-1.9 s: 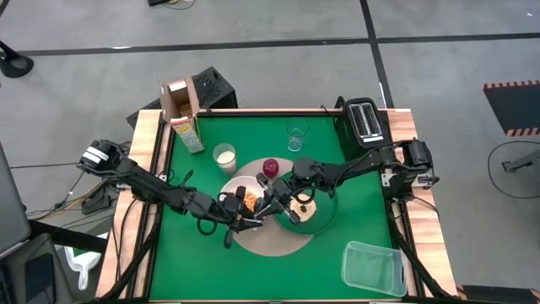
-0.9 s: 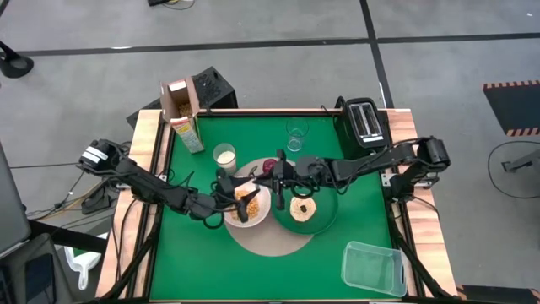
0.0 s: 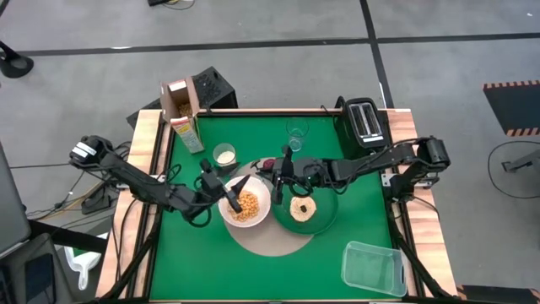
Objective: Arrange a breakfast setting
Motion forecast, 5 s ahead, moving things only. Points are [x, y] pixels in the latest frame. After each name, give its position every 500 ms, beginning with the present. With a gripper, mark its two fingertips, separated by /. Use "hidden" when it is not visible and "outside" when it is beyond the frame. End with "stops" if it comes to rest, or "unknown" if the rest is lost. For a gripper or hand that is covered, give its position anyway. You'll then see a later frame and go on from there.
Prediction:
metal spoon with light teal handle: [258, 172] [258, 172] [258, 172] [248, 175] [223, 184] [208, 206] [206, 215] [211, 215] [212, 212] stops
robot's left gripper: [241, 164]/[250, 175] [246, 152]/[255, 163] [254, 155]/[259, 160] [257, 159]/[257, 159] [228, 159]/[228, 159] [209, 183]/[209, 183] [209, 196]/[209, 196] [213, 195]/[213, 195] [213, 193]/[213, 193] [213, 189]/[214, 190] [212, 187]/[216, 189]
robot's right gripper: [256, 172]/[257, 170] [256, 172]/[257, 170] [256, 172]/[257, 170] [256, 175]/[258, 168] [280, 183]/[282, 170] [287, 196]/[288, 184] [289, 195]/[291, 183] stops

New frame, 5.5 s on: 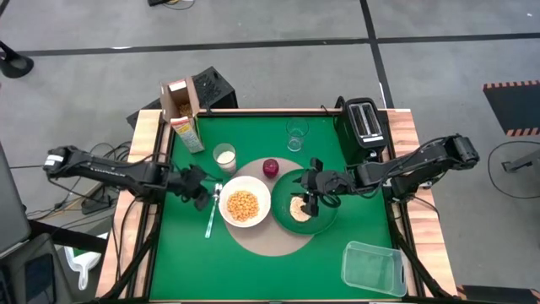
robot's left gripper: [208, 190]/[211, 194] [206, 215]/[208, 221] [203, 228]/[204, 231] [207, 231]/[207, 234] [212, 234]/[213, 237] [215, 225]/[216, 227] [218, 220]/[219, 222] [217, 217]/[218, 220] [217, 214]/[218, 217] [219, 210]/[219, 213] [228, 201]/[228, 203]

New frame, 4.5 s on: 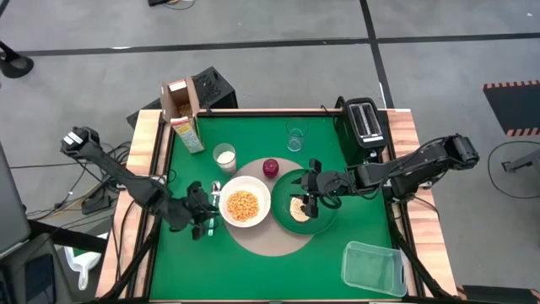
robot's left gripper: [219, 210]/[219, 213] [228, 201]/[228, 203] [233, 182]/[233, 182] [225, 176]/[225, 177] [218, 177]/[218, 178] [209, 177]/[209, 177] stops
robot's right gripper: [289, 195]/[291, 184] [292, 190]/[292, 180] [322, 176]/[322, 176] [339, 173]/[339, 172] stops

